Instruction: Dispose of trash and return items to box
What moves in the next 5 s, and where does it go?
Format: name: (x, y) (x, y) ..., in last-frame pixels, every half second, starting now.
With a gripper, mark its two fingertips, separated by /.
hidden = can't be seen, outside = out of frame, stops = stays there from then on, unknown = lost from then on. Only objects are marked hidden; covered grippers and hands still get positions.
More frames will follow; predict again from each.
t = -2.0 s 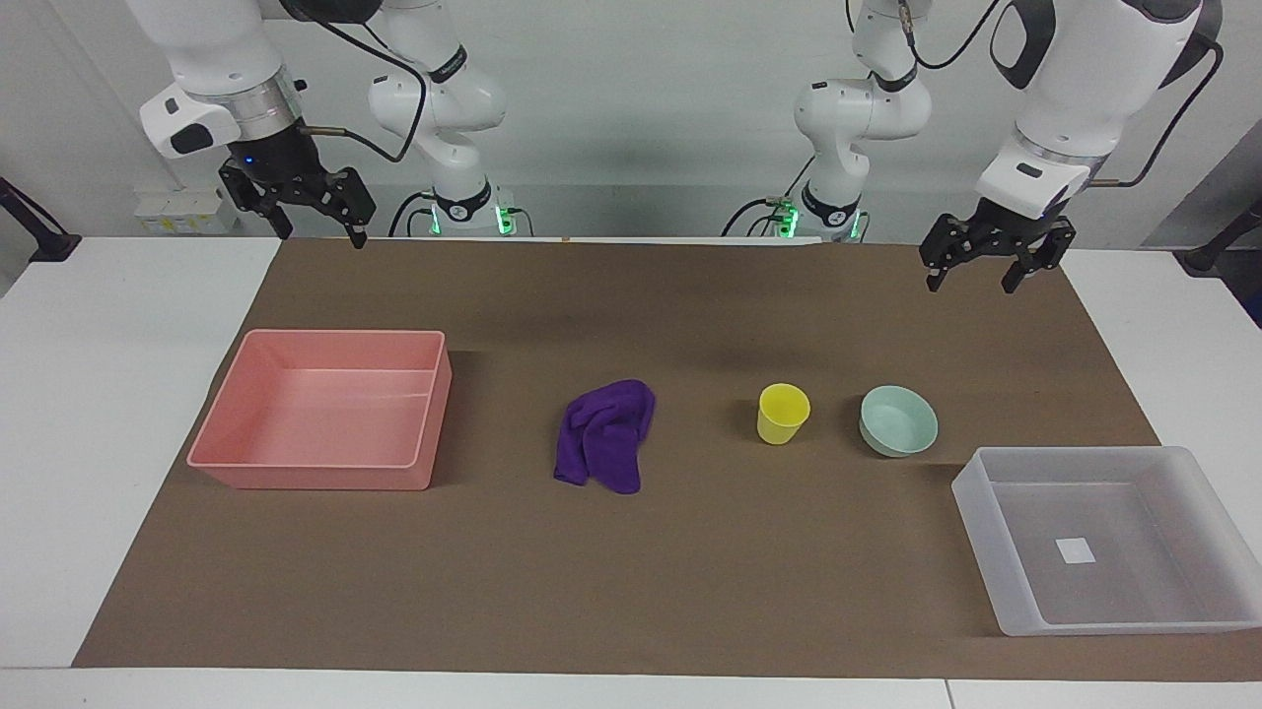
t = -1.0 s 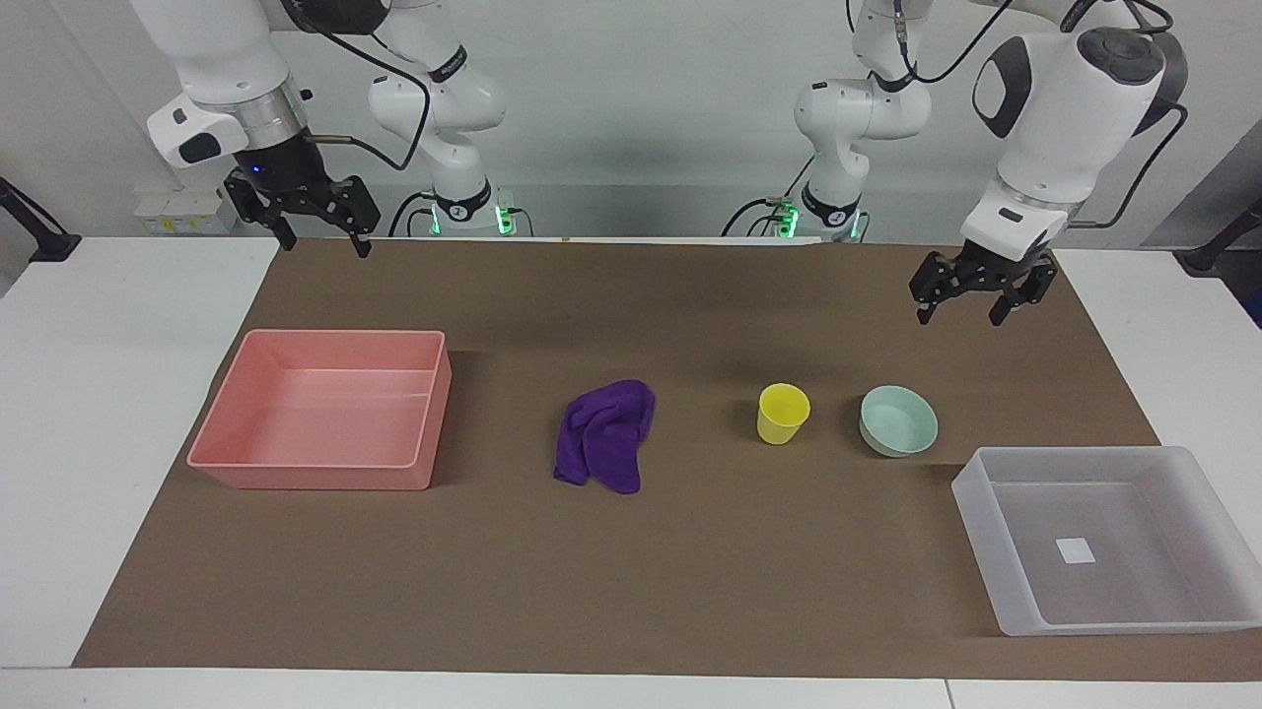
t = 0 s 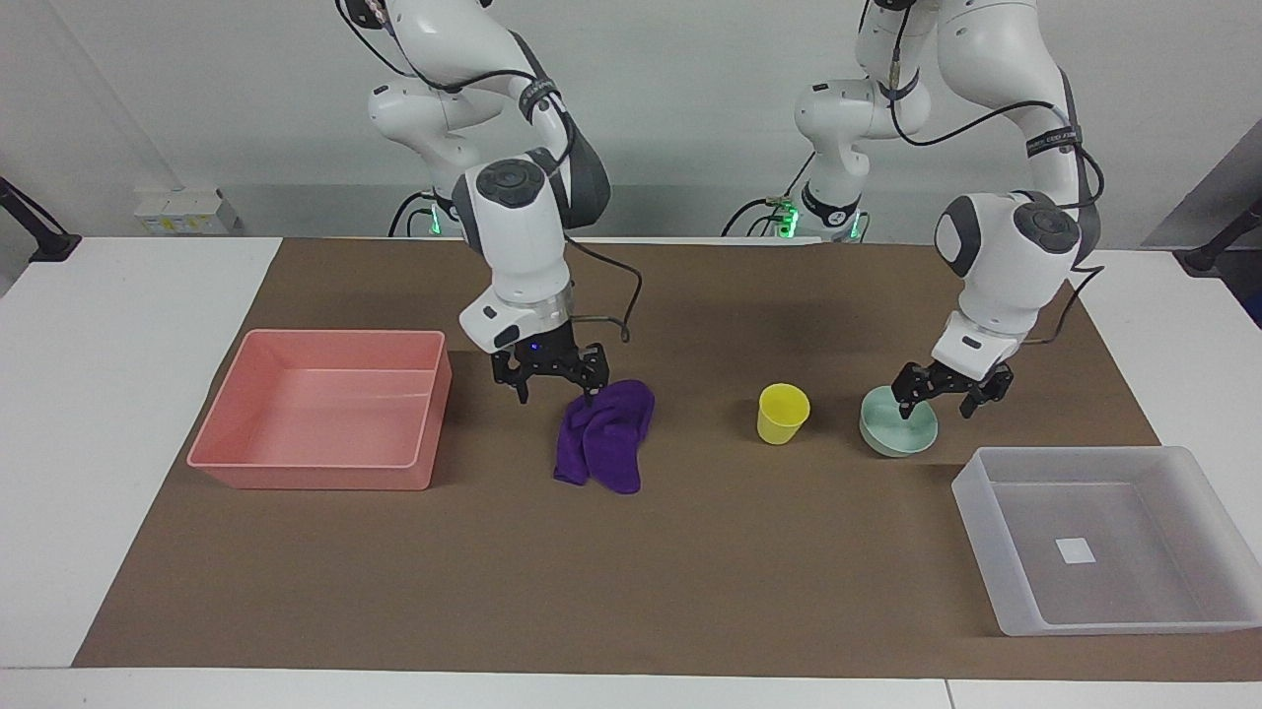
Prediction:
purple cloth: (605, 433) (605, 433) (606, 435) (595, 425) (493, 379) (367, 377) (334, 398) (346, 412) (355, 417) stops
mint green bowl: (897, 421) (897, 421) (898, 421) (925, 424) (981, 440) (1054, 473) (1086, 529) (1085, 551) stops
robot's left gripper: (907, 417)/(964, 415) (903, 430)/(956, 429) (925, 435)/(931, 435) (961, 421)/(963, 420) (1021, 436)/(1022, 436) (1096, 467)/(1098, 466) (1122, 520)/(1123, 520) (1122, 543)/(1124, 542) (1108, 537)/(1112, 536) (1106, 531)/(1143, 522) (1001, 457)/(1065, 455)
robot's right gripper: (524, 397)/(584, 400) (565, 431)/(620, 433) (581, 439)/(603, 440) (586, 418)/(592, 418) (473, 367)/(479, 367) (334, 368)/(341, 368) (307, 392)/(313, 392) (322, 407)/(328, 407) (302, 411)/(351, 409) (329, 381)/(389, 383) (333, 323)/(396, 329)

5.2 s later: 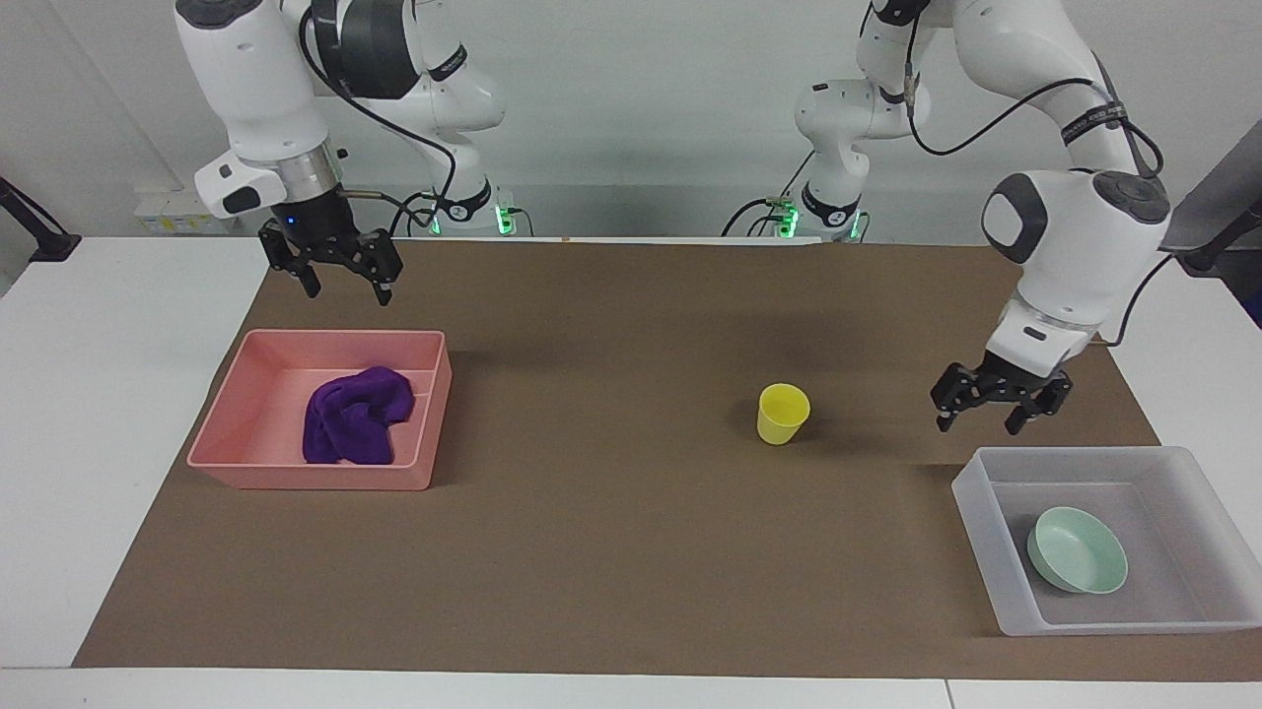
yellow cup: (783, 414) (783, 414) (783, 414) (781, 414) (875, 429) (1007, 444) (1080, 484) (1098, 513) (1093, 523) (1081, 532) (1081, 536)
robot's left gripper: (943, 426)/(1006, 429) (837, 402)/(896, 408) (794, 407)/(837, 413) (794, 417)/(803, 419) (887, 432)/(889, 432) (1047, 442)/(1049, 442) (1110, 475)/(1112, 474) (1128, 511)/(1129, 510) (1119, 524)/(1121, 524) (1111, 527)/(1116, 526) (1107, 520)/(1162, 514)
robot's right gripper: (318, 292)/(384, 299) (285, 231)/(354, 240) stops

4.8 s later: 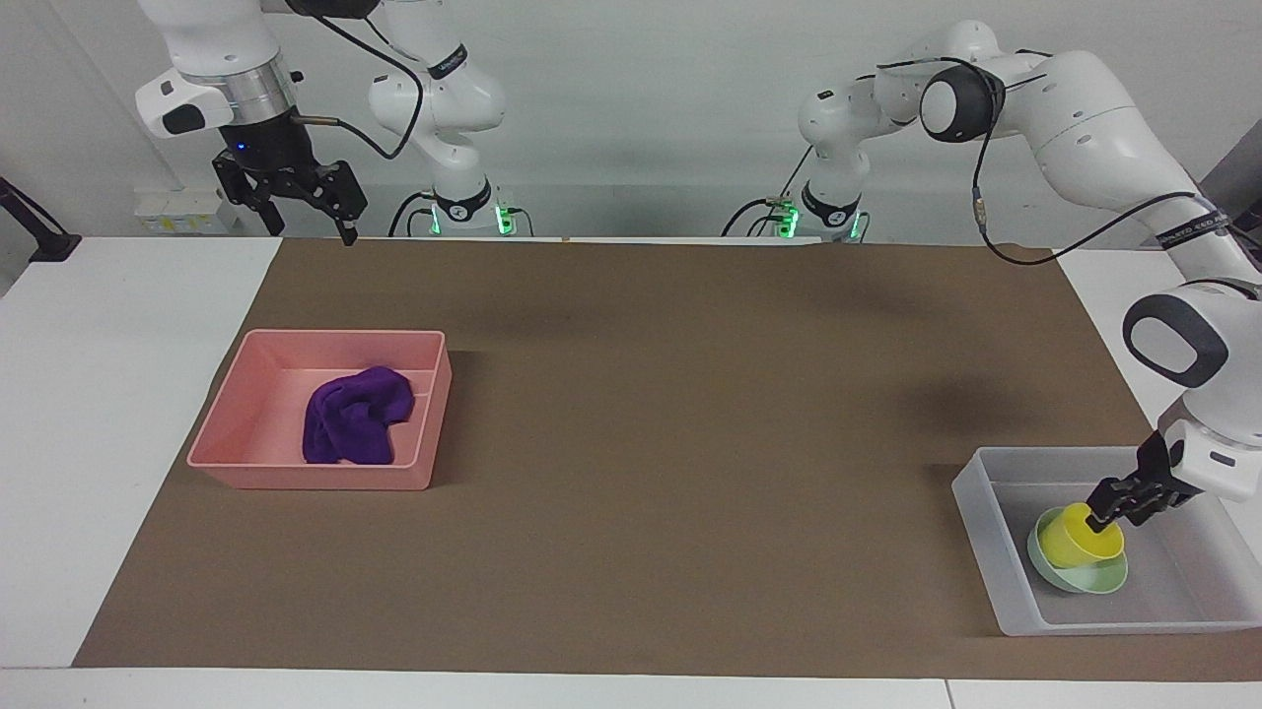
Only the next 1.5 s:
robot's left gripper: (1101, 527)/(1134, 521) (1084, 482)/(1157, 485) (951, 374)/(1023, 383) (954, 294)/(1027, 301)

